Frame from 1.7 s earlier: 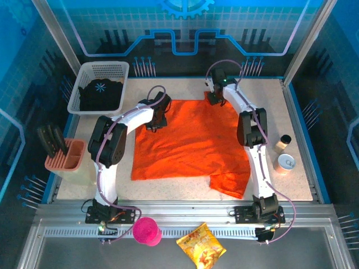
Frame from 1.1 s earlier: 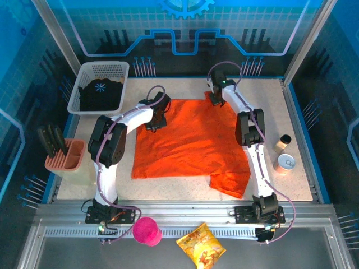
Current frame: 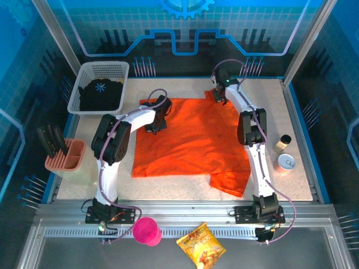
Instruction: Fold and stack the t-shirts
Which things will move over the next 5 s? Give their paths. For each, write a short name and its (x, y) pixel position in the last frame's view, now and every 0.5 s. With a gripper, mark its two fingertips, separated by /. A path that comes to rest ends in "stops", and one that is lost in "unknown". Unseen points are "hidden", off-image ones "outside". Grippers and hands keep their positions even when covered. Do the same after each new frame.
robot's left gripper: (154, 129)/(154, 129) (154, 129)/(154, 129) (151, 109)/(154, 108) (124, 138)/(132, 137) (132, 133)/(139, 130) (143, 100)/(148, 99) (136, 103)/(142, 102) (135, 104)/(143, 102) (136, 105)/(142, 103) (142, 105)/(143, 105) (143, 105)/(143, 105)
robot's right gripper: (222, 97)/(222, 97) (226, 81)/(232, 80) (232, 93)/(241, 92) (229, 120)/(244, 118) (225, 126)/(236, 124) (224, 125)/(235, 124) (225, 124)/(235, 123) (224, 125)/(235, 123) (222, 123)/(233, 122) (222, 117)/(234, 116) (227, 97)/(238, 96)

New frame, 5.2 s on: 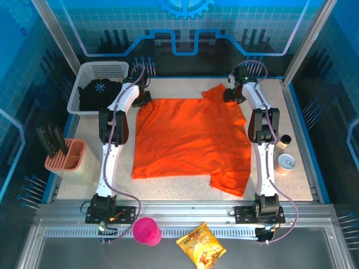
orange t-shirt: (194, 140) (196, 141) (195, 143) (195, 143) (195, 143) (195, 143) (196, 142) (201, 136) (201, 136) (200, 137) (199, 141)
robot's left gripper: (143, 105)/(143, 105) (144, 105)/(144, 105) (144, 105)/(144, 105) (144, 105)/(144, 105) (144, 105)/(144, 105) (145, 105)/(145, 105) (146, 105)/(146, 105) (150, 104)/(151, 104) (147, 99)/(148, 99) (145, 98)/(145, 98) (143, 104)/(143, 104)
robot's right gripper: (226, 100)/(235, 99) (232, 102)/(232, 102) (223, 120)/(230, 121) (231, 100)/(242, 102) (229, 105)/(236, 106) (231, 106)/(234, 106) (232, 99)/(232, 99) (233, 75)/(234, 75) (235, 81)/(235, 81) (238, 88)/(238, 88) (241, 101)/(242, 101)

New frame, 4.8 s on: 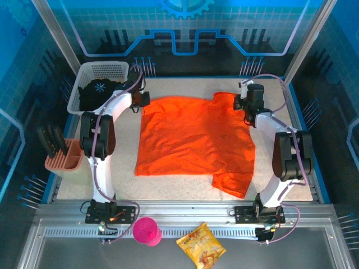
orange t-shirt: (200, 139) (199, 144) (198, 148) stops
robot's left gripper: (144, 103)/(144, 103) (142, 108)/(142, 108) (140, 117)/(140, 117) (138, 125)/(148, 123) (142, 111)/(146, 111) (149, 124)/(150, 124) (147, 126)/(150, 125) (124, 128)/(138, 124) (125, 175)/(135, 170) (133, 177)/(143, 173) (139, 173)/(144, 171)
robot's right gripper: (239, 97)/(239, 97) (243, 110)/(243, 110) (246, 121)/(246, 121) (238, 128)/(245, 128) (228, 114)/(229, 114) (217, 128)/(217, 128) (218, 136)/(219, 136) (219, 124)/(220, 125) (218, 114)/(223, 114) (221, 114)/(225, 114) (222, 114)/(226, 114)

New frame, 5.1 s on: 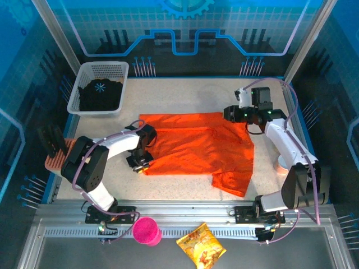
orange t-shirt: (199, 147) (199, 147) (199, 147) (199, 147) (199, 147) (198, 145) (197, 141) (195, 137) (194, 135) stops
robot's left gripper: (141, 171)/(143, 170) (143, 167)/(144, 167) (148, 161)/(149, 161) (149, 160)/(149, 159) (148, 161)/(148, 160) (148, 160)/(148, 159) (147, 159)/(148, 159) (141, 154)/(141, 154) (146, 142)/(146, 142) (146, 138)/(146, 138) (141, 141)/(142, 140)
robot's right gripper: (223, 113)/(227, 113) (233, 107)/(242, 102) (232, 152)/(233, 138) (243, 195)/(238, 186) (244, 198)/(238, 189) (240, 190)/(240, 190) (232, 165)/(232, 165) (232, 142)/(233, 142) (234, 131)/(234, 130) stops

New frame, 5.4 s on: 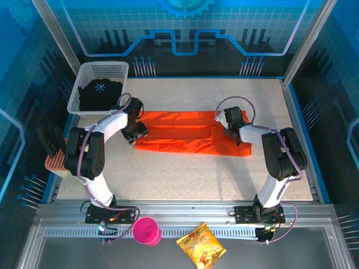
orange t-shirt: (194, 133) (194, 133) (194, 133) (194, 133) (194, 133) (194, 133) (194, 133) (194, 132) (194, 132) (193, 130) (189, 126)
robot's left gripper: (135, 141)/(144, 136) (138, 140)/(138, 139) (149, 149)/(149, 149) (151, 145)/(151, 145) (148, 131)/(148, 131) (144, 121)/(144, 121) (149, 144)/(149, 144) (151, 139)/(151, 139) (155, 122)/(155, 122) (162, 117)/(162, 117) (158, 126)/(158, 126)
robot's right gripper: (231, 130)/(238, 123) (233, 115)/(243, 110) (228, 124)/(229, 124) (229, 131)/(229, 131) (229, 130)/(231, 130) (228, 131)/(229, 131) (226, 135)/(227, 135) (226, 136)/(227, 136) (229, 140)/(229, 141) (234, 146)/(234, 146) (229, 128)/(229, 128)

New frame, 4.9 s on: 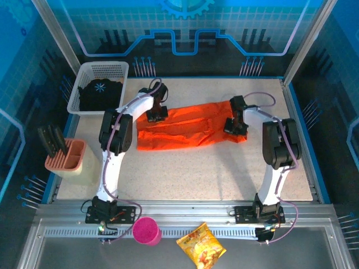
orange t-shirt: (191, 126) (185, 129) (189, 134) (193, 140) (192, 136) (192, 132) stops
robot's left gripper: (160, 122)/(160, 122) (161, 146)/(161, 146) (180, 163)/(181, 163) (177, 141)/(179, 140) (162, 145)/(166, 144) (149, 137)/(157, 135) (156, 114)/(173, 123) (178, 147)/(178, 166) (177, 167)/(173, 184) (177, 168)/(174, 181) (178, 172)/(178, 172)
robot's right gripper: (230, 134)/(231, 134) (217, 109)/(217, 109) (208, 101)/(208, 101) (214, 99)/(214, 99) (208, 134)/(208, 134) (206, 124)/(206, 124) (206, 111)/(211, 107) (216, 165)/(218, 148) (213, 179)/(211, 164) (216, 180)/(214, 168) (214, 173)/(214, 173)

